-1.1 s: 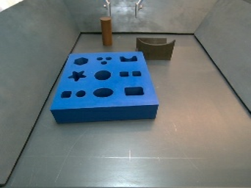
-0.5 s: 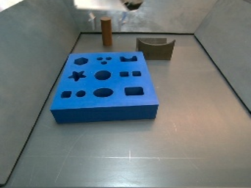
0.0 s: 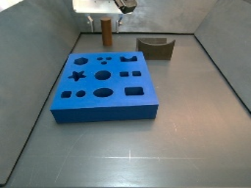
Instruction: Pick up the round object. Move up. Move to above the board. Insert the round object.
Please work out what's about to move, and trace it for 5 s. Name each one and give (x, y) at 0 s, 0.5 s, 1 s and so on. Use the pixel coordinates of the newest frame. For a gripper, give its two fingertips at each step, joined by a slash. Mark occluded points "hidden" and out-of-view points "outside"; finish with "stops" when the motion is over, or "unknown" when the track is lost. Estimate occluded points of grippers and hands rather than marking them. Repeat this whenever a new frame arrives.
brown cylinder: (106, 31) (106, 31) (106, 31) (106, 32) (106, 32) (105, 32) (105, 32) (105, 32) (105, 32) (105, 32) (103, 25)
gripper: (117, 32)/(96, 32) (111, 29)/(101, 29) (111, 28)/(102, 28) (110, 30)/(101, 30) (110, 29)/(101, 29) (110, 29)/(101, 29) (110, 29)/(101, 29) (110, 29)/(101, 29) (110, 29)/(101, 29) (110, 29)/(101, 29) (109, 23)/(99, 23)

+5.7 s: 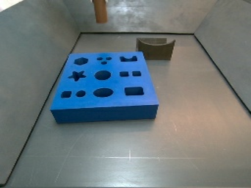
brown cylinder: (100, 8) (98, 1) hidden hidden hidden (110, 9) (120, 20) (120, 31) (113, 38) (104, 49) (102, 54)
gripper: (106, 2)/(95, 3) outside outside outside outside outside (135, 21)/(115, 19) (127, 29)/(108, 27) (124, 36)/(107, 34) (114, 49)/(98, 47) (111, 53)/(95, 51)

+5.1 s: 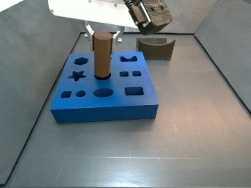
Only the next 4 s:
brown cylinder: (102, 54) (102, 56) (99, 58) (94, 60) (99, 58) (101, 56) (100, 59) (100, 65) (99, 69)
gripper: (112, 53)/(96, 51) (111, 56)/(96, 54) (108, 57)/(92, 55) (103, 58)/(87, 56) (110, 57)/(95, 54) (112, 53)/(97, 51) (110, 56)/(95, 53) (109, 65)/(95, 62) (107, 69)/(93, 66)

